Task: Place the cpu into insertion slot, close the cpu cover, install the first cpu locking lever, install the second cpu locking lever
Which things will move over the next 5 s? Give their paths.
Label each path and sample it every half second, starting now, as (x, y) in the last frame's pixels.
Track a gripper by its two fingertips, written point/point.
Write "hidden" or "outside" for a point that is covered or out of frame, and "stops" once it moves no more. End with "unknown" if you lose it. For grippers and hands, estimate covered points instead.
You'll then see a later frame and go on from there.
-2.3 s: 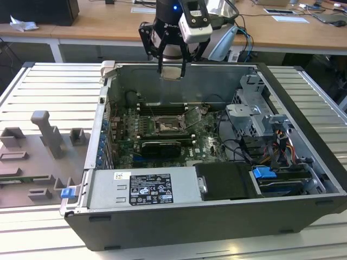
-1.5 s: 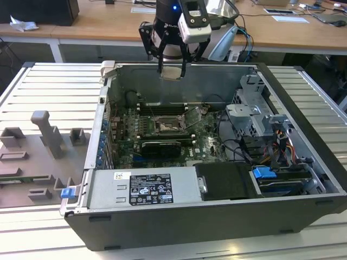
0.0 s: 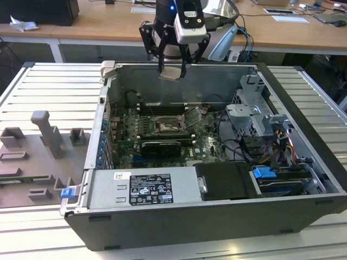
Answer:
square silver CPU chip: (171, 74) (171, 75) (171, 75) (171, 76) (171, 77) (171, 77) (171, 78) (171, 78) (171, 79) (171, 81) (171, 83)
gripper: (181, 76)/(163, 72) (182, 77)/(163, 72) (181, 78)/(163, 73) (181, 79)/(163, 74) (181, 80)/(163, 75) (181, 80)/(163, 75) (181, 81)/(163, 76) (181, 81)/(163, 76) (182, 82)/(164, 76) (182, 84)/(165, 77) (181, 88)/(167, 80)

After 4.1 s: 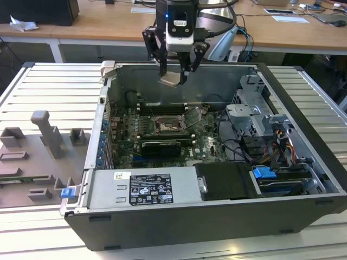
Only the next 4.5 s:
square silver CPU chip: (171, 79) (171, 81) (171, 84) (171, 86) (171, 88) (171, 90) (171, 93) (171, 97) (171, 100) (171, 103)
gripper: (182, 82)/(164, 76) (182, 85)/(165, 78) (181, 89)/(167, 81) (181, 92)/(168, 83) (181, 94)/(169, 84) (180, 96)/(170, 86) (180, 99)/(171, 88) (179, 103)/(172, 92) (178, 107)/(173, 96) (177, 111)/(173, 99)

